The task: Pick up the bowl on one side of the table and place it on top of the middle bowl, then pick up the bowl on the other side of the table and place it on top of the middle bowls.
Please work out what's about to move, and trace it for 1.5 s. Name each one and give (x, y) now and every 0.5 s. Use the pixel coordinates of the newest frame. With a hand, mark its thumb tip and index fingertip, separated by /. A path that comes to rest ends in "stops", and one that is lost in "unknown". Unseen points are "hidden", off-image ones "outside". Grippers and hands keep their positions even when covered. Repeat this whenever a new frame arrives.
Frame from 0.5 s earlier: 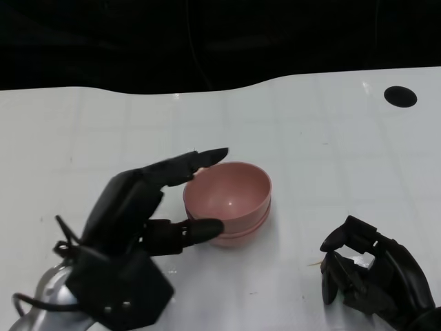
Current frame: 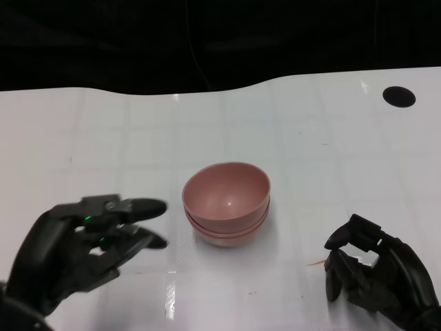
hand on the left: (167, 243)/(166, 206) (111, 319)/(99, 286) (99, 327)/(80, 293) (101, 328)/(83, 292)

